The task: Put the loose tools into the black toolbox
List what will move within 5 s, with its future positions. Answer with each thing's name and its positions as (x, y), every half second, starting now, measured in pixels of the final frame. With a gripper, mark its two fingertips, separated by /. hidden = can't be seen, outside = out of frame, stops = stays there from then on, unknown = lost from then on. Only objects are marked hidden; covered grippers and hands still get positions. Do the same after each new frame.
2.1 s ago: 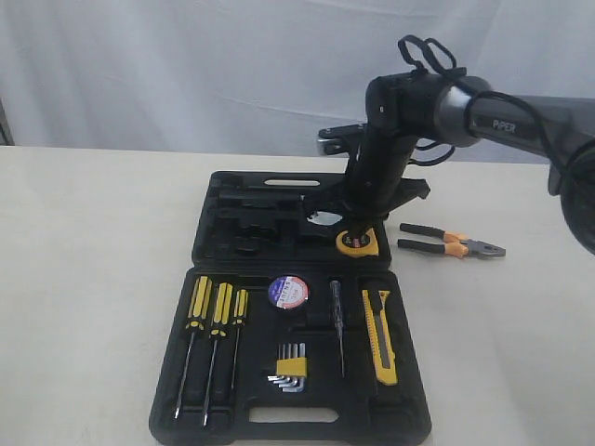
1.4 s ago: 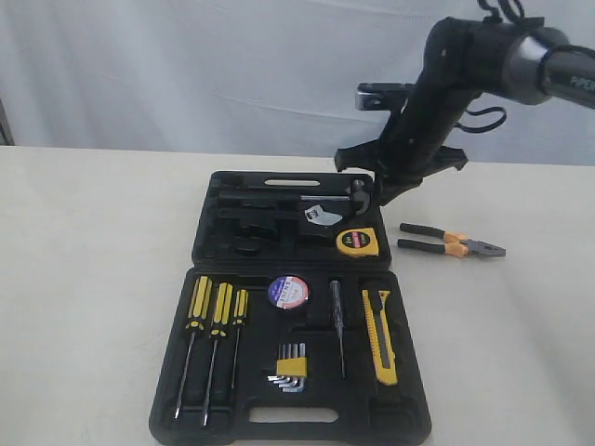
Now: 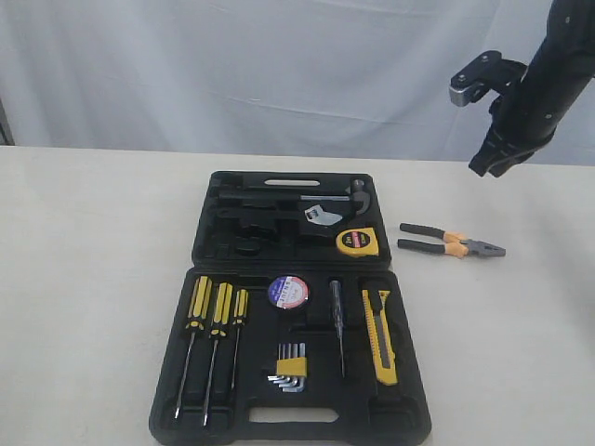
orange and black pliers: (450, 242) (450, 242) (450, 242) (450, 242) (450, 242) (450, 242) (450, 242) (450, 242) (449, 242) (458, 200) (347, 189)
robot's right gripper: (492, 169)/(493, 168) (475, 214)/(495, 177) (465, 233)/(489, 201) (471, 231)/(491, 211) (472, 239)/(490, 211) (466, 247)/(478, 214) (462, 258)/(473, 225) (460, 259)/(472, 227) (458, 263)/(468, 244) (464, 219)/(477, 200) (344, 205)/(357, 181)

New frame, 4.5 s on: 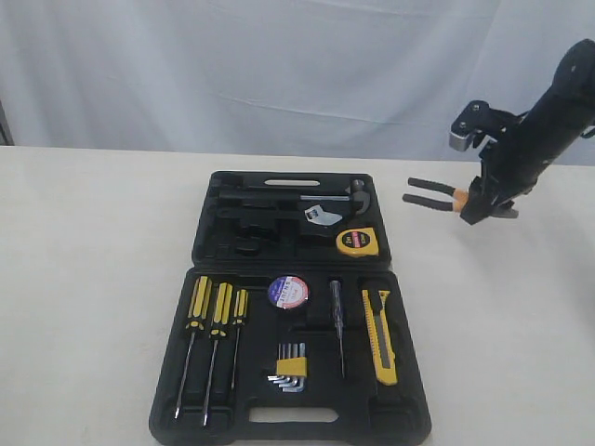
orange and black pliers: (458, 200) (347, 189) (278, 208) (252, 231) (251, 233) (252, 237) (255, 241) (257, 242) (258, 242) (261, 244) (266, 249)
black toolbox: (290, 311) (290, 311) (290, 311) (290, 311) (290, 311) (290, 311) (290, 311) (290, 311) (290, 311) (294, 313) (308, 318)
robot's right gripper: (464, 219)/(477, 200) (344, 205)/(357, 181) (268, 225)/(280, 201) (261, 249)/(273, 226) (259, 255)/(271, 232) (257, 257)/(273, 231) (257, 250)/(275, 225) (231, 195)/(232, 194) (212, 226)/(212, 226) (219, 246)/(219, 245) (225, 253)/(225, 253)

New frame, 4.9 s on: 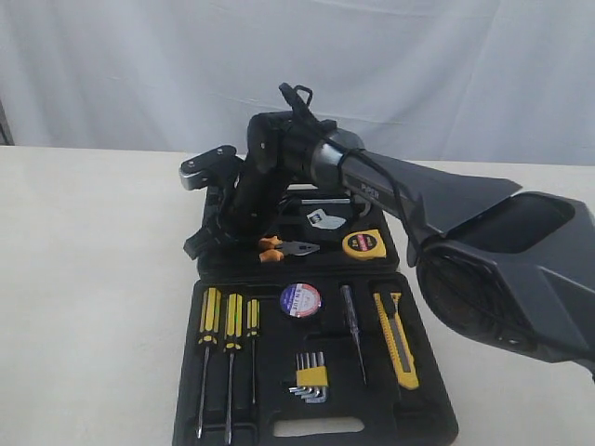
robot's right gripper: (227, 254)/(227, 254) (220, 233)/(220, 233) (228, 236)/(228, 235) (229, 221)/(229, 221) (246, 246)/(246, 246) (252, 257)/(252, 257) (264, 228)/(264, 228) (263, 240)/(263, 240) (270, 211)/(270, 211) (347, 248)/(347, 248) (382, 398)/(382, 398)

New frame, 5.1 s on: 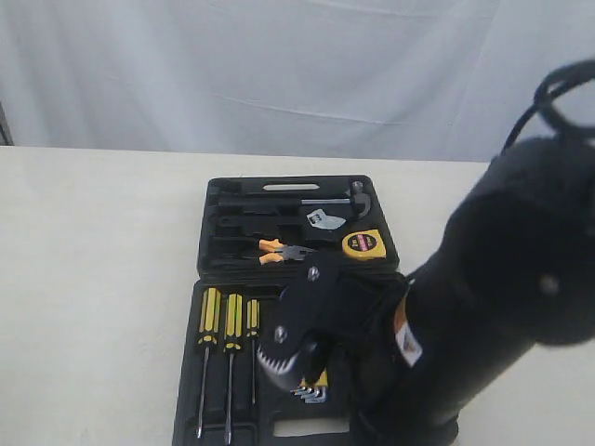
black toolbox: (308, 318) (308, 318) (308, 318) (308, 318) (308, 318) (308, 318) (312, 321) (349, 330) (404, 344) (394, 310) (370, 347)
robot's right gripper: (368, 429)/(368, 429) outside outside outside/(340, 411) outside/(318, 426) outside/(306, 433) outside/(296, 444) (309, 368)/(315, 340) (361, 276)/(365, 257) (391, 210)/(399, 197) (391, 298)/(397, 288)

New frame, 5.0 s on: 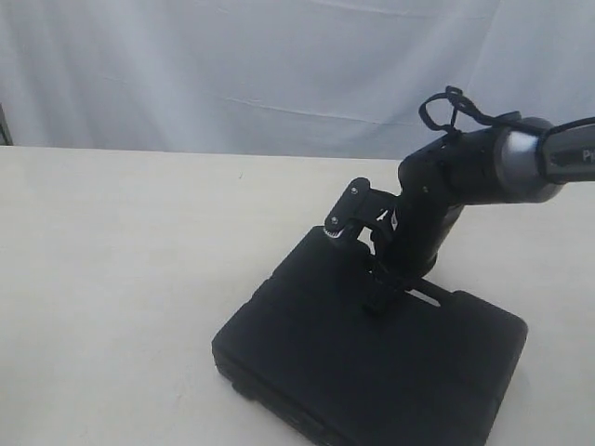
black toolbox: (370, 347) (365, 342) (361, 337) (357, 333) (357, 333) (357, 333) (357, 333) (357, 321) stops
robot's right gripper: (391, 298)/(397, 288) (380, 281)/(403, 249) (379, 238)/(408, 207) (393, 247)/(427, 220) (423, 224)/(425, 223) (434, 409)/(434, 409) outside outside outside (564, 297)/(564, 297) (539, 252)/(539, 252)

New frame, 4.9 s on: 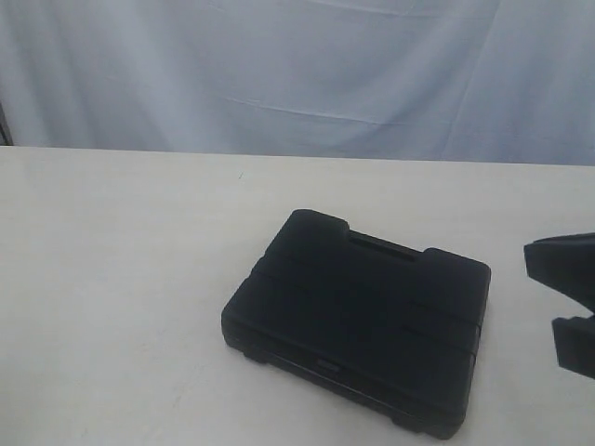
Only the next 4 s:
robot's right gripper: (537, 255)/(537, 255) (588, 233)/(588, 233) outside outside outside outside stops

